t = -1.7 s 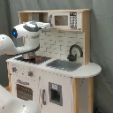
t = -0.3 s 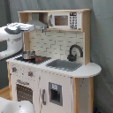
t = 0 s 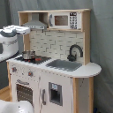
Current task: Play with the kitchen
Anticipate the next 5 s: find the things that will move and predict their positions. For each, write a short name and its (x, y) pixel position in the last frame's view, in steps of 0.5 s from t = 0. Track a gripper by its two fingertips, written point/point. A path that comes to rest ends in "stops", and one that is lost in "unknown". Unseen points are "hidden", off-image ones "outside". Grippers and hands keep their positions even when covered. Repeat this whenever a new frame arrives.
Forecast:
white robot gripper: (22, 27)/(30, 28) (17, 31)/(25, 32) (11, 35)/(19, 36) (6, 39)/(14, 41) (3, 46)/(10, 48) (1, 51)/(9, 54) (0, 57)/(6, 60) (0, 62)/(4, 66) (0, 68)/(5, 74) (1, 73)/(8, 80) (4, 71)/(11, 79)

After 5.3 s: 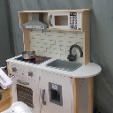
white robot gripper: (6, 68)/(13, 76) (9, 67)/(16, 76) (11, 69)/(19, 77) (13, 70)/(21, 78) (16, 71)/(24, 79) (20, 72)/(28, 79) (23, 72)/(31, 78) (26, 71)/(33, 77) (26, 71)/(34, 77) (28, 73)/(32, 75) (28, 73)/(33, 75)

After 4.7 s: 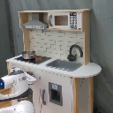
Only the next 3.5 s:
white robot gripper: (28, 73)/(33, 75) (28, 73)/(33, 75) (28, 74)/(33, 74) (27, 74)/(32, 74) (26, 74)/(33, 74) (25, 73)/(33, 75) (21, 72)/(29, 75) (17, 72)/(25, 74)

